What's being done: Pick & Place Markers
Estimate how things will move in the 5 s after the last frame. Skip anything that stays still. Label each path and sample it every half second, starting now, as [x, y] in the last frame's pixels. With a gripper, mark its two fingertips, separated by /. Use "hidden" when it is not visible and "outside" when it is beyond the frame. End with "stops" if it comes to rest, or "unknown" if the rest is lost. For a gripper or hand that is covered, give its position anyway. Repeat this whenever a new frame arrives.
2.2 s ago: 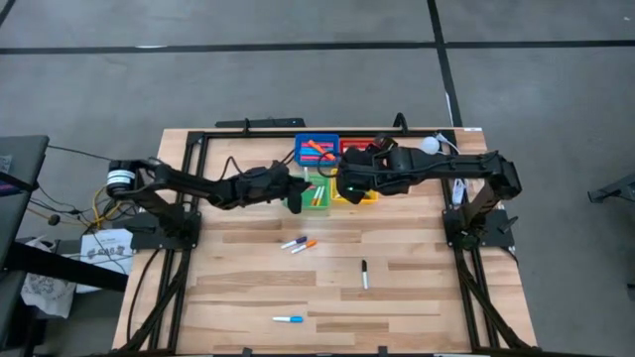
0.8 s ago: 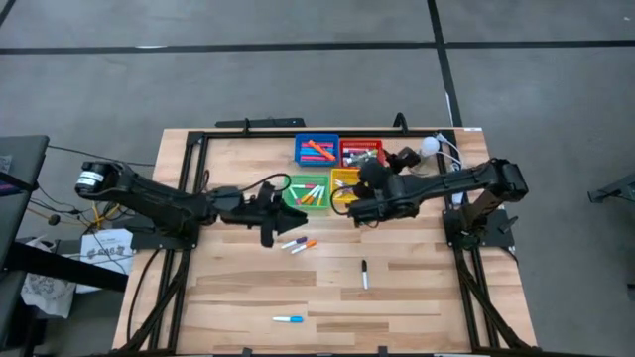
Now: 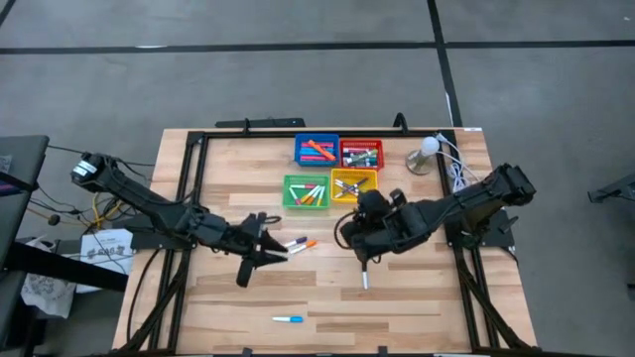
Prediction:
robot's left gripper: [289, 251]/[288, 258] [275, 285]/[272, 292] [270, 288]/[268, 295] [272, 281]/[270, 287] [273, 280]/[271, 286] [273, 279]/[271, 285] [277, 261]/[277, 265] [279, 256]/[280, 261] [286, 257]/[287, 263] [284, 264]/[285, 270] [284, 263]/[285, 269]
robot's right gripper: [355, 209]/[363, 203] [345, 248]/[354, 243] [359, 273]/[368, 270] [355, 280]/[365, 276] [356, 276]/[357, 276] [336, 277]/[337, 277] [294, 272]/[296, 271] [286, 276]/[288, 274] [282, 275]/[283, 273] [282, 272]/[284, 270] [281, 269]/[283, 267]

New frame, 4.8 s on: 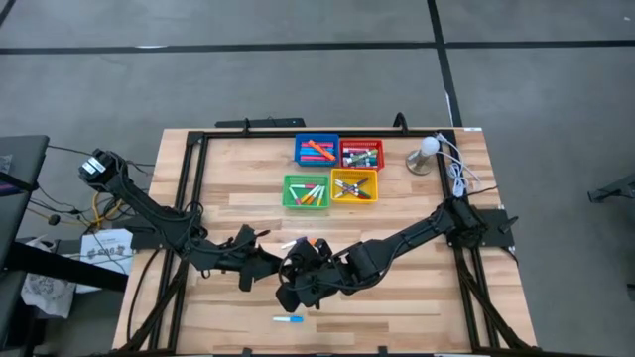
robot's left gripper: [284, 263]/[285, 269] [285, 261]/[285, 267] [285, 263]/[285, 265] [285, 263]/[285, 265] [286, 260]/[286, 262] [293, 247]/[293, 249] [295, 195]/[297, 197] [308, 175]/[309, 176] [307, 182]/[311, 185] [291, 198]/[295, 201] [280, 242]/[279, 248]
robot's right gripper: [282, 270]/[284, 268] [281, 266]/[283, 264] [281, 266]/[283, 263] [281, 268]/[283, 265] [282, 270]/[289, 261] [291, 272]/[300, 258] [309, 255]/[317, 241] [317, 223]/[322, 210] [328, 213]/[331, 202] [326, 212]/[330, 201] [326, 230]/[332, 220]

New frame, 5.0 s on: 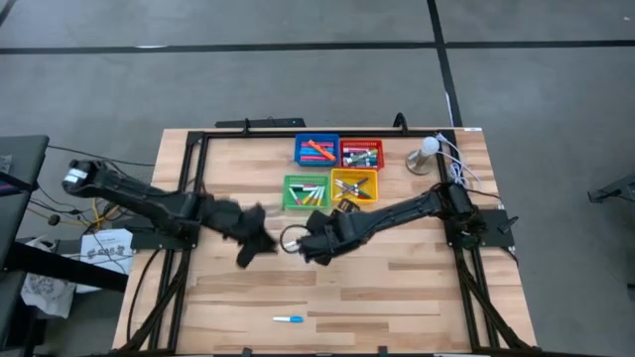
white marker with light blue cap: [288, 319] [288, 319] [288, 319] [288, 319] [290, 308] [295, 264] [300, 220] [301, 184] [302, 193] stops
robot's left gripper: [280, 242]/[279, 248] [272, 293]/[271, 301] [280, 311]/[279, 320] [284, 313]/[283, 321] [286, 310]/[286, 315] [294, 300]/[294, 302] [298, 222]/[299, 225] [301, 186]/[301, 188] [301, 192]/[302, 197] [293, 194]/[296, 201] [285, 218]/[286, 225]
robot's right gripper: [326, 230]/[332, 220] [337, 257]/[344, 247] [336, 278]/[343, 268] [337, 281]/[344, 270] [337, 281]/[344, 270] [339, 279]/[346, 269] [352, 261]/[357, 250] [324, 225]/[328, 214] [324, 218]/[328, 207] [317, 240]/[318, 229] [307, 265]/[305, 254]

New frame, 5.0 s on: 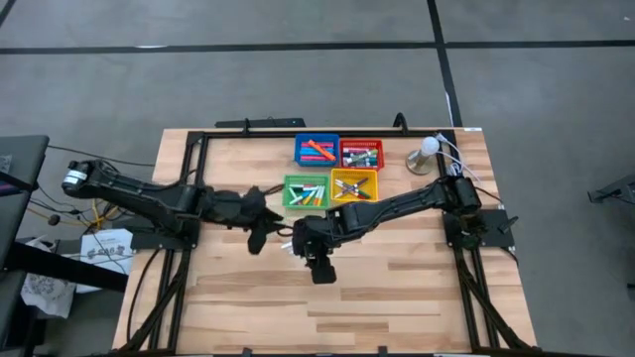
white marker with orange cap: [304, 247] [304, 247] [304, 247] hidden hidden hidden [303, 196] [303, 199] [308, 201] hidden [310, 200]
robot's left gripper: [285, 218]/[286, 225] [279, 241]/[279, 248] [277, 244]/[277, 251] [272, 239]/[272, 246] [270, 238]/[270, 245] [266, 231]/[265, 238] [266, 230]/[265, 237] [266, 230]/[265, 237] [272, 215]/[273, 221] [276, 222]/[278, 228] [267, 229]/[267, 236]
robot's right gripper: [307, 265]/[305, 254] [300, 254]/[300, 244] [306, 254]/[305, 244] [310, 251]/[309, 242] [313, 254]/[313, 252] [302, 203]/[302, 201] [311, 194]/[311, 191] [310, 196]/[311, 189] [318, 207]/[321, 196] [293, 218]/[300, 211] [290, 237]/[297, 233]

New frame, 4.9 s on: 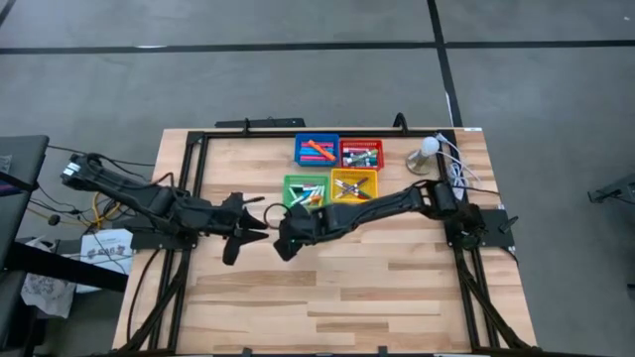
robot's right gripper: [289, 236]/[295, 231] [289, 238]/[298, 234] [287, 243]/[297, 237] [286, 241]/[297, 235] [288, 250]/[298, 245] [289, 249]/[299, 243] [296, 246]/[299, 244] [297, 245]/[299, 244] [296, 241]/[298, 240] [295, 225]/[297, 223] [303, 201]/[304, 200]

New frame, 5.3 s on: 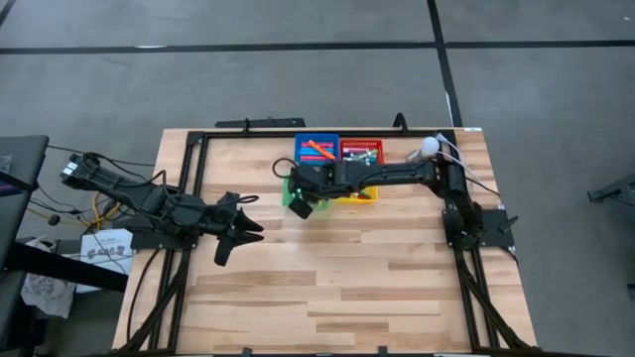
robot's left gripper: [264, 231]/[264, 238] [264, 231]/[264, 237] [264, 231]/[264, 237] [264, 231]/[264, 237] [265, 231]/[264, 237] [262, 228]/[260, 235] [235, 214]/[231, 222] [240, 212]/[239, 219] [250, 223]/[248, 228] [253, 230]/[251, 235] [253, 230]/[251, 235]
robot's right gripper: [306, 189]/[308, 187] [311, 185]/[313, 182] [313, 185]/[316, 182] [313, 185]/[319, 177] [312, 186]/[319, 176] [311, 199]/[316, 189] [317, 208]/[321, 199] [316, 220]/[319, 212] [306, 229]/[308, 220] [302, 236]/[301, 225] [361, 222]/[356, 210]

